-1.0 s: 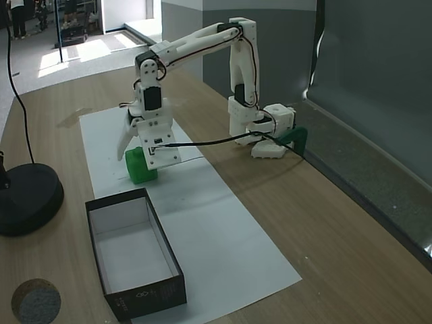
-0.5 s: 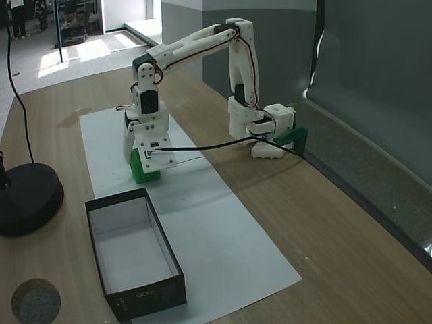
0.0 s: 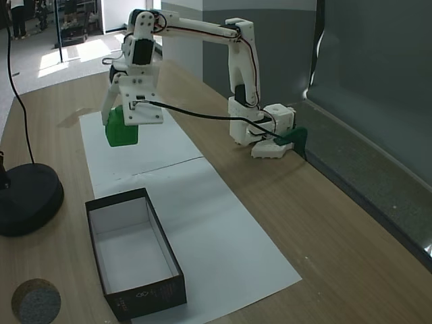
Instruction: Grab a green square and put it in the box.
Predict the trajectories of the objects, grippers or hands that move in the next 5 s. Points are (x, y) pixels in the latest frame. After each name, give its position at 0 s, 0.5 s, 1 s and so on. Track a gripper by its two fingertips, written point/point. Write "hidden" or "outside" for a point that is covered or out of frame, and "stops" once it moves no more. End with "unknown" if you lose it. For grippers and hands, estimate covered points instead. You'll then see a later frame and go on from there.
green cube: (121, 126) (138, 132) (131, 166) (124, 199) (117, 232) stops
gripper: (129, 128)/(107, 127) (144, 135)/(121, 132) (143, 191)/(120, 194) (140, 206)/(108, 212) (139, 165)/(135, 166) (167, 35)/(165, 34) (188, 55)/(188, 55) (193, 71)/(193, 71) (174, 103)/(174, 103) (185, 149)/(185, 149) (192, 151)/(192, 151)

